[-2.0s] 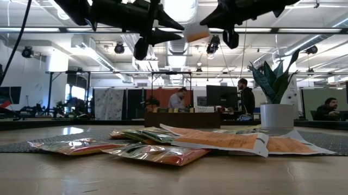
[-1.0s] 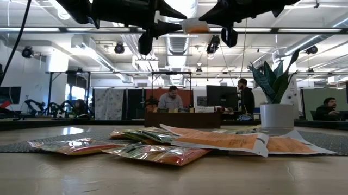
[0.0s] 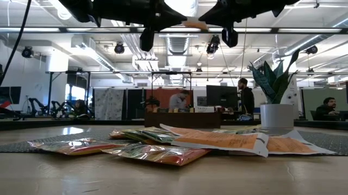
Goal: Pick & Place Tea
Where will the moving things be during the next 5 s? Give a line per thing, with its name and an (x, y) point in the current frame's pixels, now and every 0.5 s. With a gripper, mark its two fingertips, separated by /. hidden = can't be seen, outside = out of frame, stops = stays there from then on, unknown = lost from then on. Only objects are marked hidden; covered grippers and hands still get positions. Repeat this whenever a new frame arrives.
orange and white tea packet: (195, 23) (197, 35) (222, 54) (224, 50) (220, 53) (215, 72) (211, 91) (209, 104) (212, 109) (214, 114) (215, 115)
wooden tea box: (182, 120) (182, 120) (182, 120) (182, 120) (182, 120) (183, 120) (184, 120) (186, 120) (189, 120) (192, 120) (193, 120)
robot's left gripper: (186, 20)/(186, 20) (189, 33)/(189, 33) (213, 50)/(213, 50) (215, 46)/(215, 46) (208, 60)/(210, 56) (195, 68)/(201, 62) (193, 69)/(199, 62) (193, 67)/(199, 60) (190, 63)/(197, 56) (189, 61)/(196, 54) (152, 84)/(161, 80)
robot's right gripper: (199, 21)/(199, 22) (204, 20)/(204, 30) (219, 38)/(219, 47) (223, 41)/(223, 45) (219, 46)/(219, 46) (209, 72)/(209, 72) (205, 90)/(205, 90) (207, 100)/(207, 100) (210, 110)/(210, 110) (212, 107)/(212, 107) (207, 76)/(207, 78)

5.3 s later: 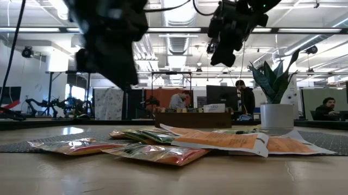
robot's left gripper: (129, 90)/(135, 84) (100, 106)/(106, 102) (101, 105)/(106, 100) (101, 105)/(106, 100) (101, 105)/(106, 100) (101, 105)/(106, 100) (101, 105)/(106, 100) (100, 105)/(106, 100) (100, 105)/(106, 100) (101, 104)/(110, 98) (124, 91)/(137, 82)
robot's right gripper: (212, 60)/(211, 64) (206, 54)/(205, 57) (209, 59)/(209, 62) (205, 57)/(204, 60) (205, 56)/(205, 59) (205, 56)/(204, 59) (205, 55)/(204, 58) (205, 55)/(204, 58) (207, 51)/(206, 54) (202, 48)/(201, 51) (217, 51)/(215, 54)

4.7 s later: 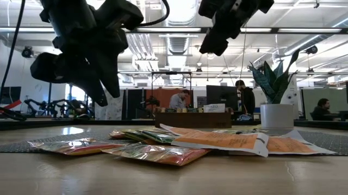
robot's left gripper: (104, 103)/(116, 96) (174, 50)/(183, 37) outside outside outside outside outside (160, 5)/outside outside outside (173, 15)/outside
robot's right gripper: (203, 49)/(201, 51) (229, 54)/(226, 58) (201, 40)/(201, 45) (196, 41)/(196, 46) (191, 50)/(192, 54) (189, 51)/(190, 54) (189, 52)/(190, 56) (192, 51)/(194, 56) (211, 56)/(214, 64) (263, 61)/(264, 71) (290, 64)/(295, 77)

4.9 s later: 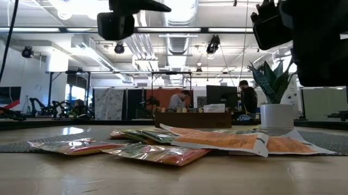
orange and white tea packet: (220, 141) (220, 141) (220, 141) (220, 141) (219, 140) (216, 138) (211, 129) (195, 94) (179, 59) (165, 29) (159, 18)
red foil tea packet: (158, 154) (158, 154) (158, 154) (158, 154) (156, 153) (152, 152) (149, 152) (147, 153) (146, 154) stops
orange and white tea packet: (281, 145) (281, 145) (281, 145) (281, 145) (278, 145) (270, 144) (264, 144) (263, 145) stops
robot's left gripper: (169, 7)/outside (183, 41)/(192, 22) (203, 45)/(215, 24) (173, 99)/(184, 82) (181, 100)/(187, 87) (191, 126)/(198, 117) (188, 140)/(195, 133) (188, 135)/(195, 127) (177, 69)/(182, 58) outside outside
robot's right gripper: (296, 61)/(300, 75) (295, 62)/(298, 76) (311, 54)/(314, 68) (282, 70)/(293, 93) (252, 109)/(269, 130) (258, 132)/(278, 146) (226, 124)/(243, 137) (224, 124)/(235, 133) (214, 80)/(214, 80) (169, 16)/(169, 16) (166, 11)/(166, 12)

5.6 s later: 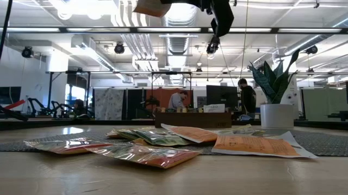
orange and white tea packet: (152, 4) (151, 2) (152, 3) (155, 8) hidden hidden hidden hidden hidden hidden (213, 9)
robot's left gripper: outside outside/(147, 4) outside/(152, 3) outside (151, 20)/(151, 20) outside outside outside outside outside outside
robot's right gripper: (162, 1)/(162, 1) outside outside outside/(164, 4) outside/(197, 11) outside outside outside outside outside outside

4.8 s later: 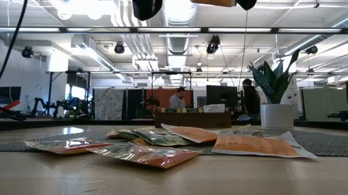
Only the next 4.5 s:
orange and white tea packet: (213, 0) (214, 28) (215, 61) (215, 94) (215, 102) (215, 110) (215, 114) stops
robot's left gripper: outside (182, 19)/(190, 8) (176, 41)/(185, 34) (174, 49)/(182, 44) (172, 55)/(179, 51) (169, 60)/(176, 56) (161, 65)/(168, 63) (160, 69)/(167, 64) (157, 67)/(166, 61) (155, 67)/(165, 57)
robot's right gripper: outside (202, 11)/(202, 11) (208, 63)/(208, 63) (215, 86)/(215, 86) (213, 103)/(213, 103) (215, 104)/(216, 105) (215, 90)/(217, 90) (214, 71)/(215, 72) (218, 68)/(217, 70) (225, 65)/(226, 70)

